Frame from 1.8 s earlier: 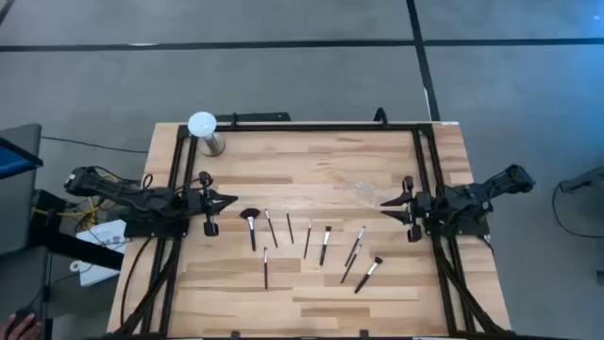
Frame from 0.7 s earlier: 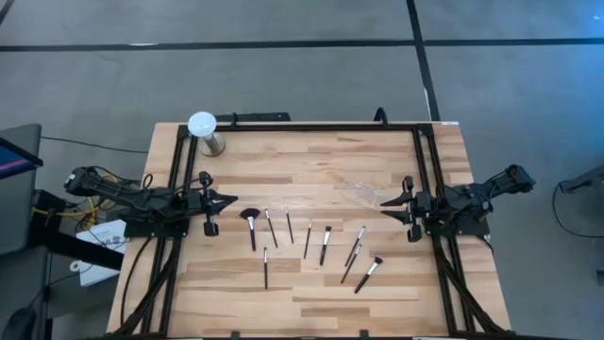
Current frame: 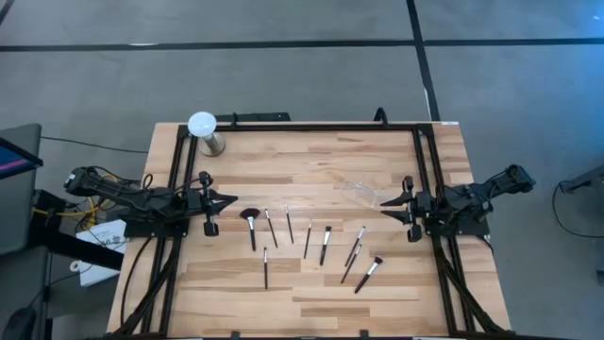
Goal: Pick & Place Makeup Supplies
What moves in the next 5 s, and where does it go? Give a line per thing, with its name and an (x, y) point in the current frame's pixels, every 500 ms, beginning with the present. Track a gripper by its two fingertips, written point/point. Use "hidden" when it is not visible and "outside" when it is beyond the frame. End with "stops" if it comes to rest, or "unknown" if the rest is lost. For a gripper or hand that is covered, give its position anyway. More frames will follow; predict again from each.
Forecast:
robot's left gripper: (238, 198)/(238, 198) (238, 198)/(238, 198) (238, 198)/(238, 198) (238, 198)/(238, 198) (238, 198)/(238, 198) (238, 198)/(238, 198) (238, 198)/(238, 198) (238, 198)/(238, 198) (237, 198)/(237, 198) (228, 188)/(228, 189) (238, 180)/(240, 184)

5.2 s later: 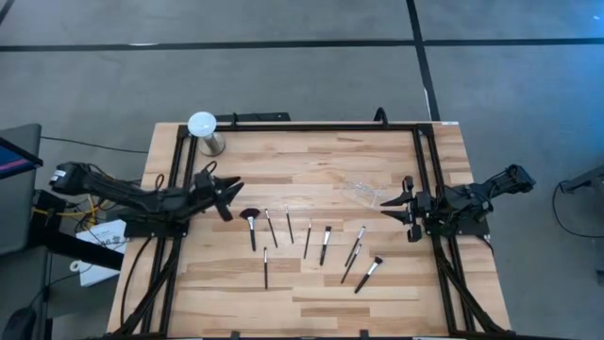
black powder brush: (369, 275) (369, 275) (369, 275) (369, 275) (369, 275) (369, 275) (369, 275) (369, 275) (364, 271) (356, 265) (359, 237)
robot's left gripper: (241, 178)/(244, 183) (244, 178)/(247, 182) (244, 178)/(248, 183) (248, 185)/(251, 189) stops
robot's right gripper: (381, 211)/(380, 206) (381, 211)/(380, 206) (381, 211)/(380, 206) (386, 202)/(386, 197) (395, 193)/(393, 188) (388, 211)/(386, 205) (371, 252)/(367, 245) (373, 273)/(368, 263) (371, 268)/(369, 262) (365, 271)/(364, 269) (362, 211)/(362, 209)

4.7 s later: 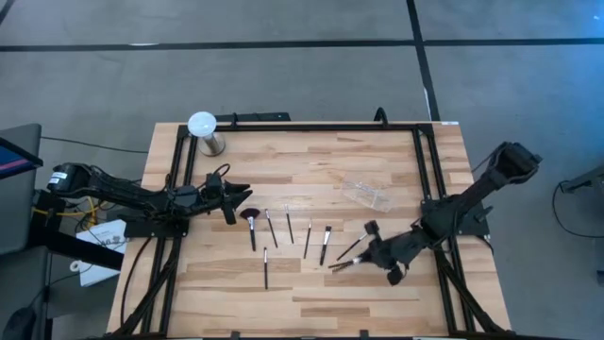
black powder brush: (352, 263) (364, 220) (376, 178) (383, 153) (383, 153) (383, 153) (383, 153) (380, 156) (371, 162) (363, 168) (356, 175)
robot's right gripper: (358, 259)/(357, 257) (366, 193)/(365, 192) (373, 173)/(373, 173) (362, 172)/(362, 172) (376, 137)/(377, 133) (383, 134)/(387, 127) (380, 154)/(383, 146) (370, 152)/(372, 146) (366, 148)/(366, 148) (359, 146)/(359, 146) (351, 171)/(351, 171)

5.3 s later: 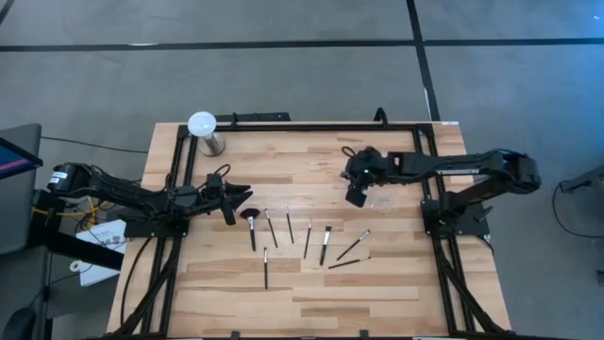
black fan brush: (251, 228) (251, 228) (251, 228) (254, 224) (256, 221) (256, 212) (255, 206) stops
robot's left gripper: (251, 188)/(253, 192) (256, 192)/(259, 196) (247, 222)/(251, 224) (249, 214)/(253, 217) (249, 211)/(253, 213) (250, 191)/(254, 194) (256, 201)/(260, 204) stops
robot's right gripper: (347, 178)/(347, 177) (338, 172)/(340, 164) (337, 171)/(339, 163) (337, 171)/(339, 163) (337, 171)/(339, 163) (337, 171)/(339, 163) (337, 171)/(339, 163) (336, 175)/(338, 167) stops

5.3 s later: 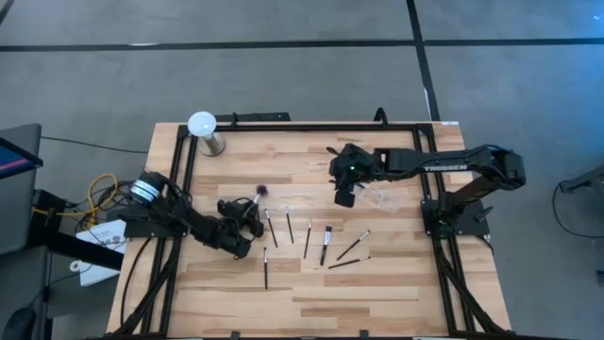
black fan brush: (255, 202) (260, 200) (265, 198) (269, 197) (270, 197) (275, 200) (276, 199) (277, 197) (277, 196) (279, 199) (321, 196)
robot's left gripper: (250, 203)/(255, 206) (257, 208)/(258, 209) (262, 203)/(263, 205) (265, 199)/(267, 201) (269, 198)/(270, 200) (272, 202)/(273, 204) (274, 200)/(275, 203) (274, 200)/(275, 202) (275, 197)/(277, 200) stops
robot's right gripper: (329, 181)/(331, 174) (320, 181)/(321, 173) (300, 213)/(300, 205) (289, 199)/(291, 186) (286, 196)/(286, 184) (286, 196)/(286, 185) (282, 204)/(280, 193) (283, 202)/(282, 192) (281, 198)/(280, 192) (281, 196)/(281, 195) (312, 184)/(312, 183)

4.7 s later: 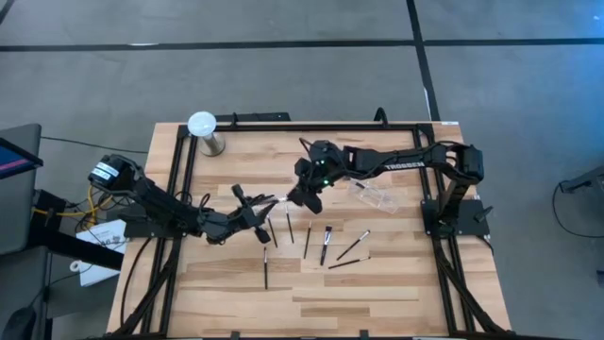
black fan brush: (280, 200) (349, 194) (385, 190) (372, 191) (376, 194) (381, 197) stops
robot's right gripper: (288, 200)/(288, 200) (350, 180)/(350, 180) (380, 175)/(380, 175) (371, 185)/(371, 184) (373, 186)/(374, 182) (359, 189)/(360, 182) (339, 185)/(341, 178) (337, 185)/(339, 177) (334, 184)/(336, 176) (331, 187)/(334, 181) (329, 195)/(330, 188)

